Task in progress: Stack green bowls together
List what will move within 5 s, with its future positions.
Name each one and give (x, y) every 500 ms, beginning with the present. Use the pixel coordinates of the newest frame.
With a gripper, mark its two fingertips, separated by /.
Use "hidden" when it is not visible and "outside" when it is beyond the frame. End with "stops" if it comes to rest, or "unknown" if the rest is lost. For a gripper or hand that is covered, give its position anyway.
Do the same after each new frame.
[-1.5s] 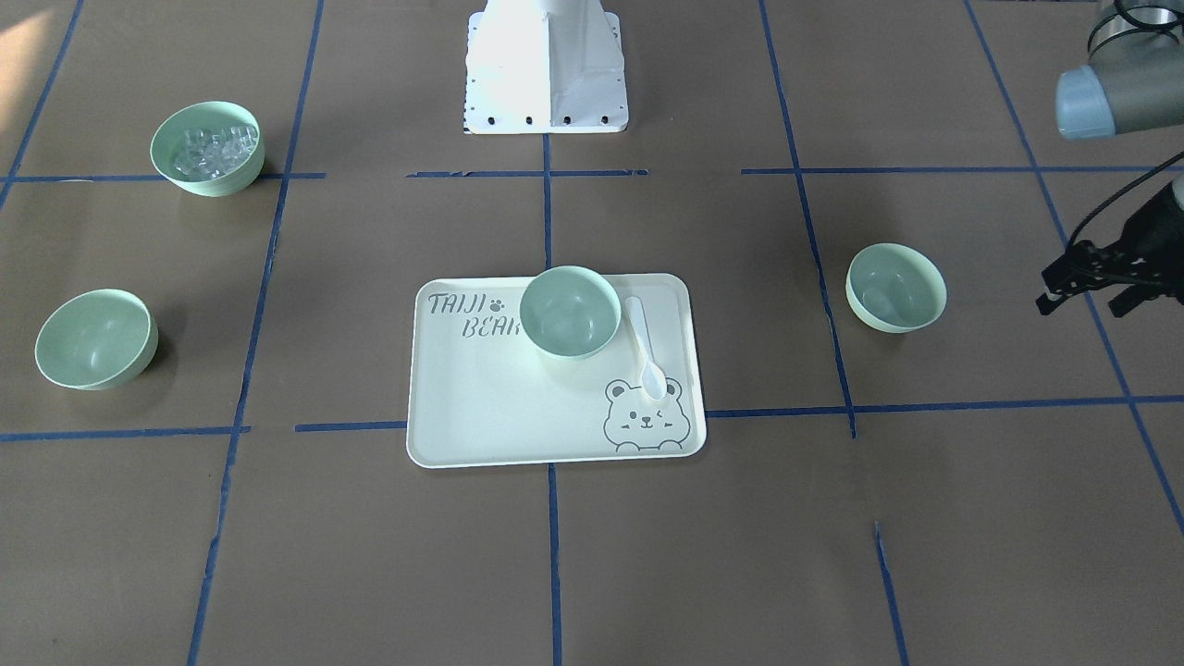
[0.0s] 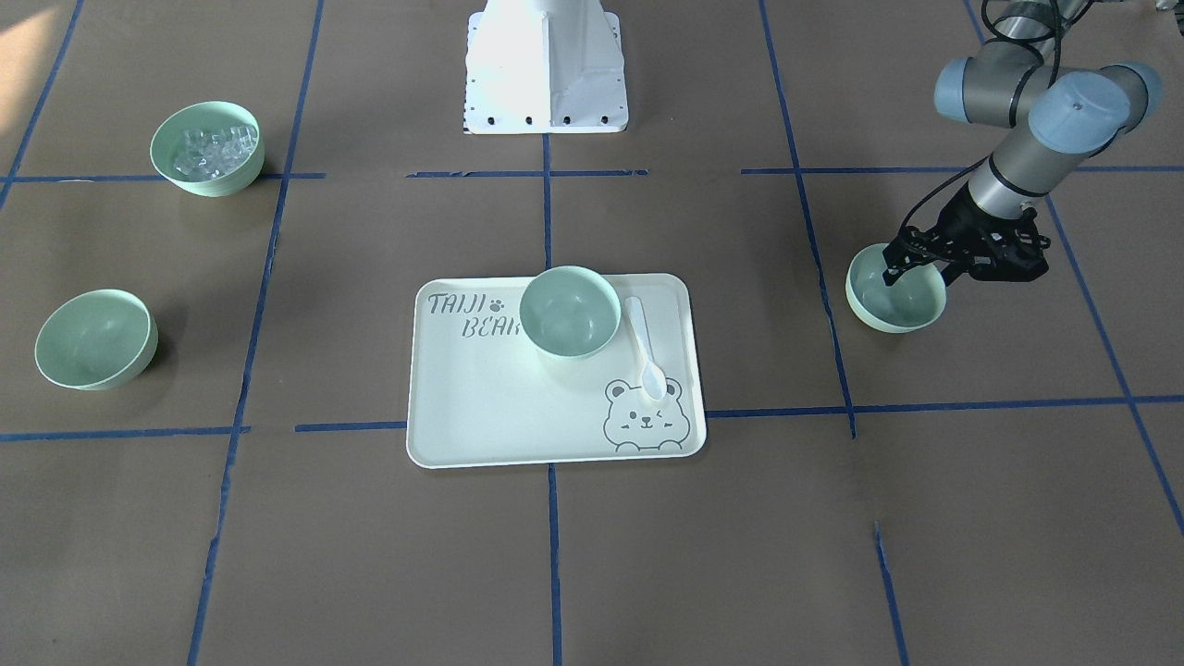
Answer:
empty green bowl: (895, 287) (894, 274) (893, 261) (884, 256) (845, 270) (754, 279) (664, 287) (616, 285) (568, 283) (565, 290) (567, 297)
empty green bowl: (96, 339) (96, 339) (96, 339) (96, 339) (97, 338) (102, 338) (106, 337) (83, 335) (60, 333) (148, 319) (252, 304)
robot's left gripper: (939, 282)/(885, 280) (929, 280)/(903, 280) (916, 272)/(913, 272) (923, 258)/(920, 258) (893, 273)/(890, 273) (854, 286)/(851, 286) (700, 278)/(697, 279) (618, 273)/(615, 273) (602, 271)/(600, 272) (610, 277)/(607, 278) (649, 283)/(607, 298)
robot's right gripper: outside (17, 293)/outside (30, 300)/outside (39, 323)/outside (71, 341)/outside (80, 350)/(41, 355) (68, 345)/(63, 346) (30, 340)/(26, 340) (21, 344)/(18, 345) (24, 344)/(21, 345) (84, 327)/(81, 328)

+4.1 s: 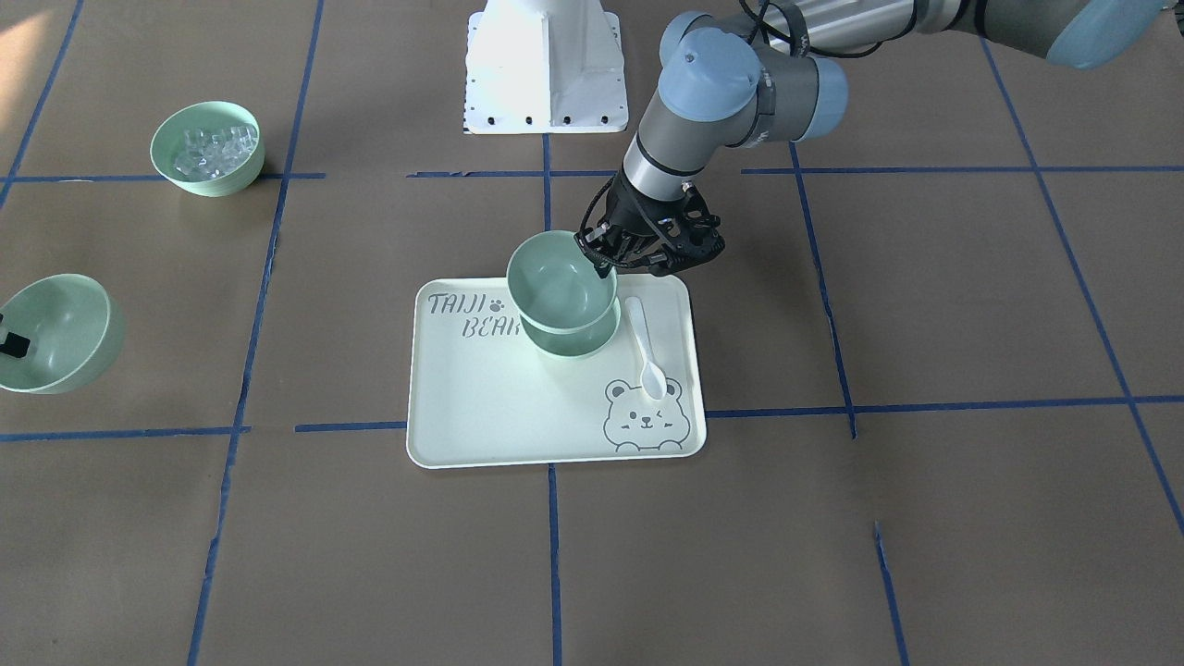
empty green bowl: (57, 333) (161, 317) (265, 302) (368, 287) (436, 291) (504, 294) (570, 298) stops
robot's left gripper: (603, 271)/(600, 272) (612, 278)/(608, 280) (660, 284)/(610, 301) (764, 310)/(700, 323) (923, 337)/(851, 346) (1043, 346)/(964, 352) (1056, 347)/(977, 353) (1060, 346)/(982, 353) (1123, 339)/(1039, 341) outside/(1157, 301) outside
robot's right gripper: (21, 345)/(18, 346) (25, 343)/(22, 344) (107, 324)/(104, 325) (336, 304)/(332, 305) (473, 283)/(469, 284) (521, 284)/(518, 284) (526, 290)/(515, 292) (543, 290)/(483, 298) (394, 299)/(315, 309) (132, 301)/(38, 322) outside

